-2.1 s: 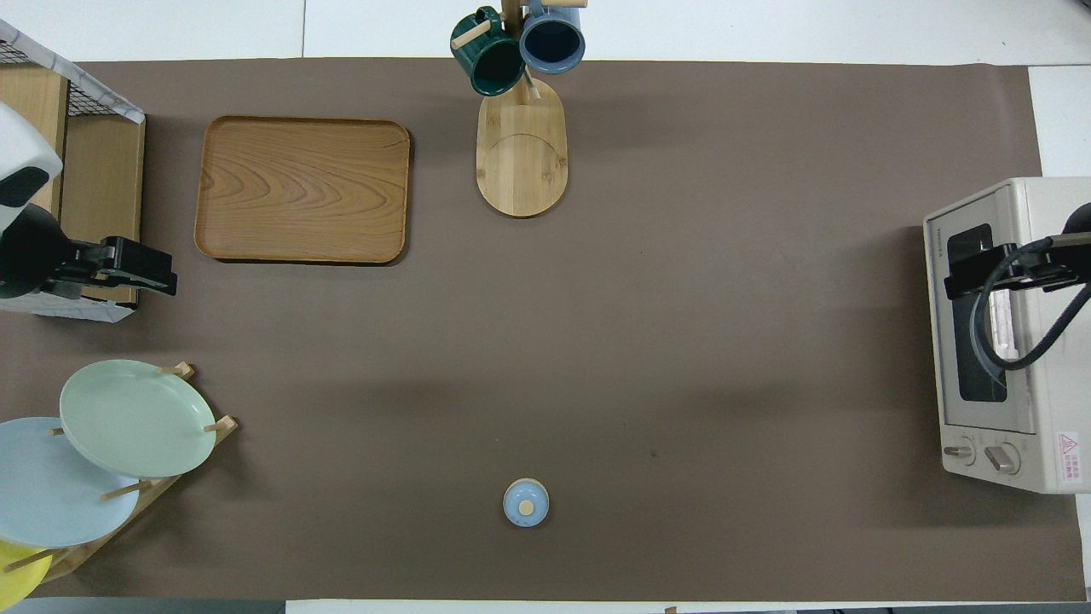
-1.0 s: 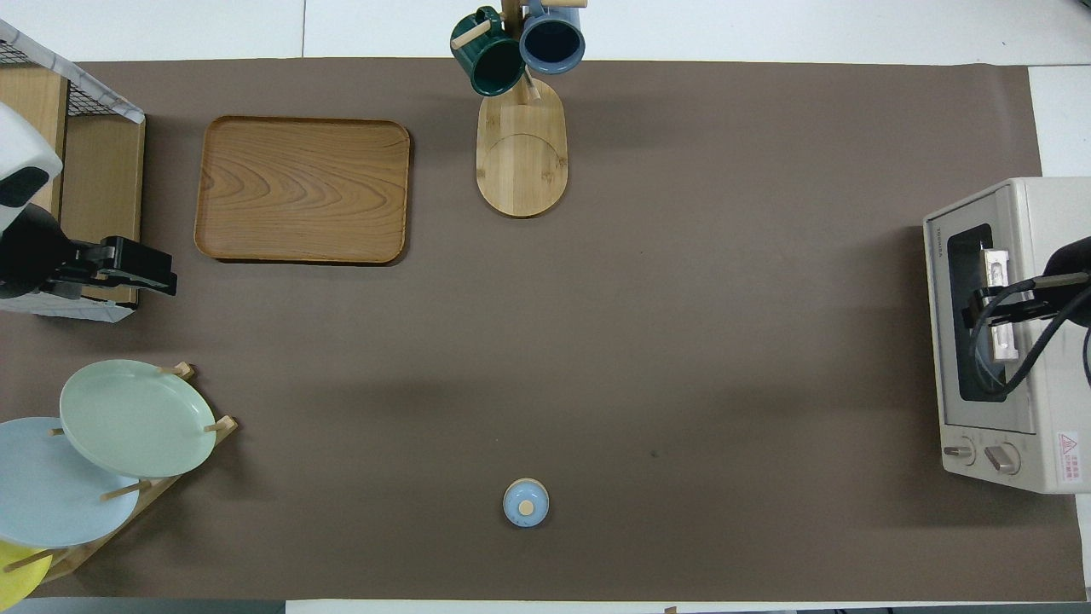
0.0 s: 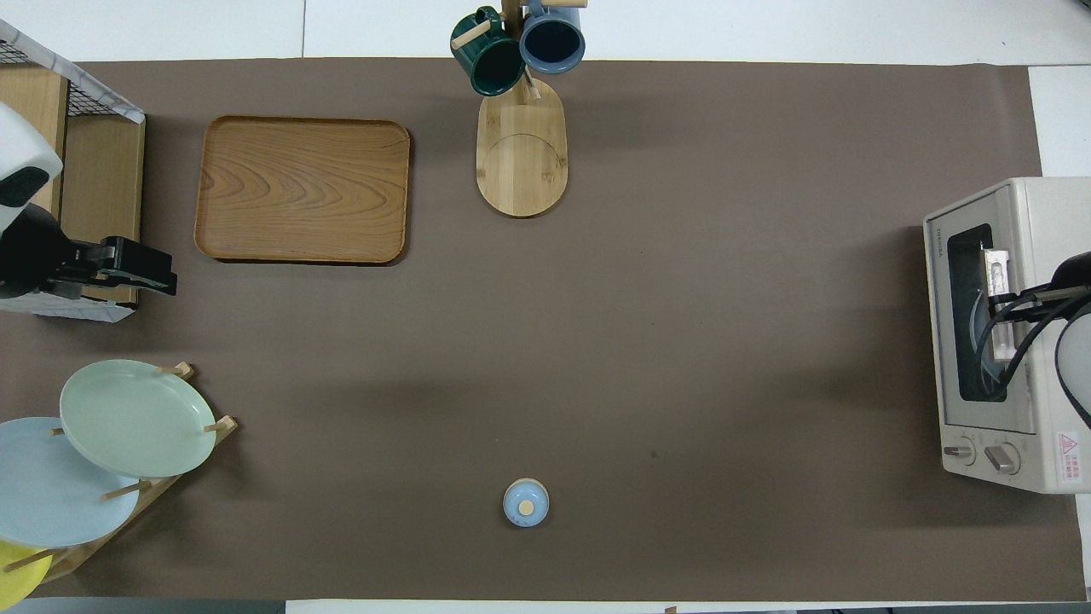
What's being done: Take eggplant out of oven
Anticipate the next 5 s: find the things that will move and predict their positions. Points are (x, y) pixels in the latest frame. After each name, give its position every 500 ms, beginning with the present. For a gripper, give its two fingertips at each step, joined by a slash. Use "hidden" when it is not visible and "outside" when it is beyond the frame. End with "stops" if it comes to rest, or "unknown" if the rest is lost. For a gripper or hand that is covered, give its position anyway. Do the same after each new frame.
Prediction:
toaster oven door: (982, 310) (965, 311) (930, 314) (900, 318) (887, 320) stops
light blue plate: hidden hidden hidden hidden hidden (932, 327) (932, 327) (931, 326) (920, 315) (915, 310) hidden
robot's left gripper: (164, 282)/(74, 286) (164, 282)/(74, 286) (160, 282)/(70, 287) (160, 282)/(70, 287) (160, 281)/(70, 286) (128, 279)/(101, 281) (132, 276)/(97, 279) (149, 269)/(59, 275) (136, 272)/(91, 276) (116, 274)/(114, 274) (144, 267)/(74, 272)
robot's right gripper: (994, 318)/(993, 318) (974, 318)/(973, 319) (903, 309)/(903, 309) (833, 294)/(833, 294) (833, 300)/(832, 301) (886, 316)/(844, 322) (880, 320)/(845, 325) (884, 326)/(849, 330) (866, 333)/(861, 333) (788, 311)/(786, 312) (612, 346)/(610, 346)

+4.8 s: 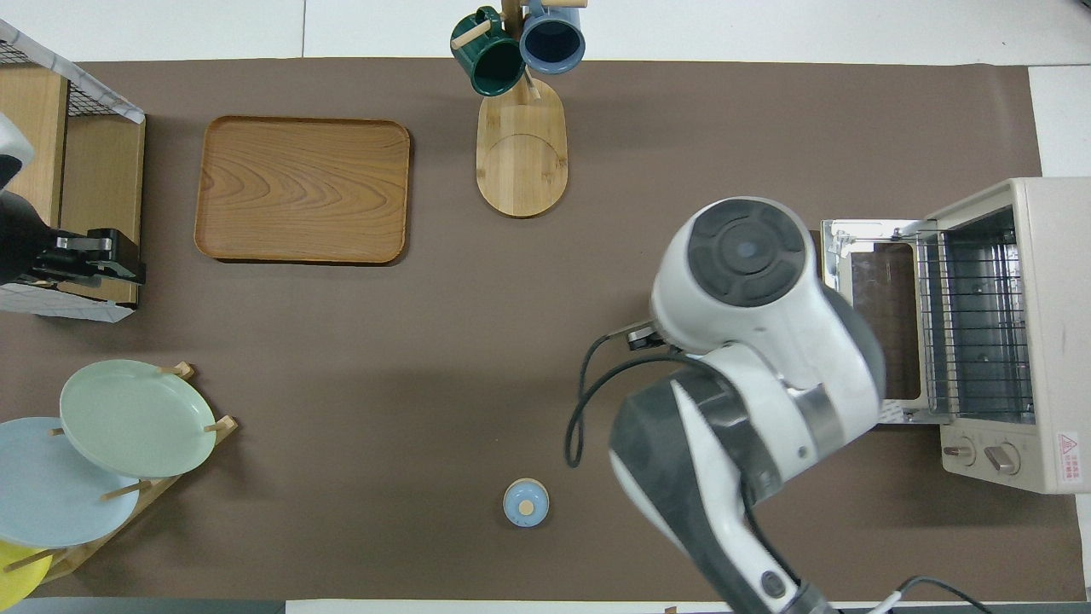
toaster oven door: (885, 321) (885, 321) (885, 321) (885, 321) (885, 321) (885, 321) (885, 321) (900, 318) (962, 312) (982, 310) (982, 310)
light blue plate: hidden (556, 345) (526, 348) (513, 350) stops
dark purple eggplant: hidden (571, 343) (537, 345) hidden (523, 355) (526, 355) (527, 355) (527, 355) (527, 355) (491, 325) (386, 254)
robot's left gripper: (137, 270)/(88, 273) (149, 263)/(58, 270) (138, 266)/(84, 270) (114, 267)/(113, 267) (153, 260)/(98, 263) (346, 284)/(268, 281) (528, 348)/(463, 340) (565, 368)/(506, 358) (551, 361)/(508, 354) (532, 352)/(515, 350) (370, 241)/(350, 242)
robot's right gripper: (669, 335)/(667, 335) (496, 358)/(494, 358) (469, 362)/(468, 362) (456, 341)/(435, 344) (641, 289)/(640, 289) (760, 325)/(760, 325) (807, 330)/(806, 330) (831, 325)/(830, 325) (983, 314)/(982, 314) (1023, 279)/(982, 293) (1046, 283)/(960, 304)

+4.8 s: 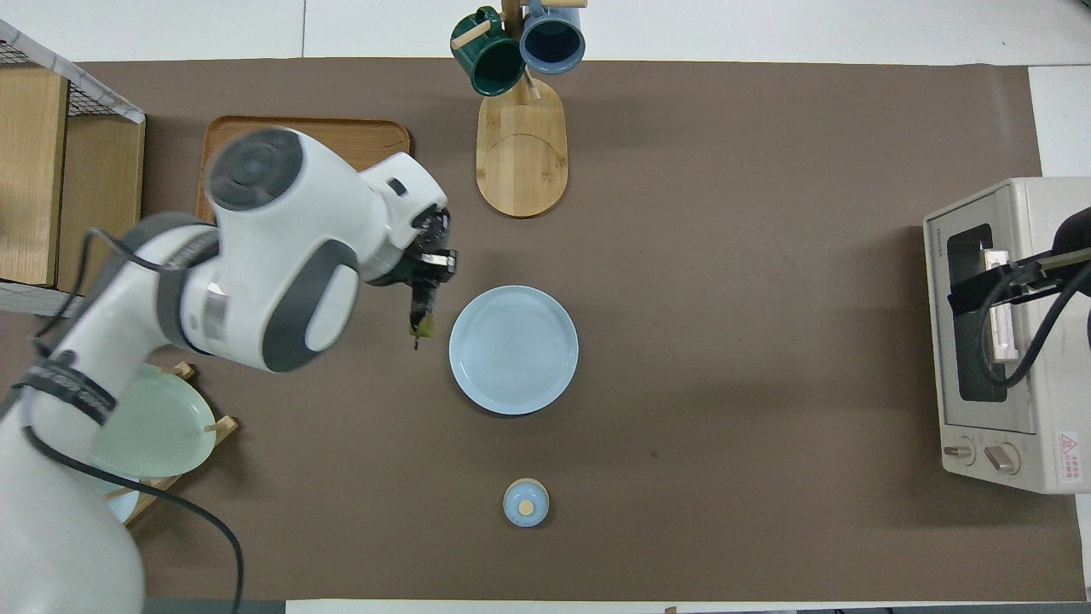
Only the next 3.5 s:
dark purple eggplant: (426, 273) (304, 216) (306, 207) stops
robot's left gripper: (436, 277)/(417, 277) (302, 217)/(283, 219) (299, 191)/(283, 193) (310, 192)/(280, 194) (245, 166)/(180, 173) (127, 214)/(38, 221) (144, 281)/(56, 286) (141, 290)/(49, 294)

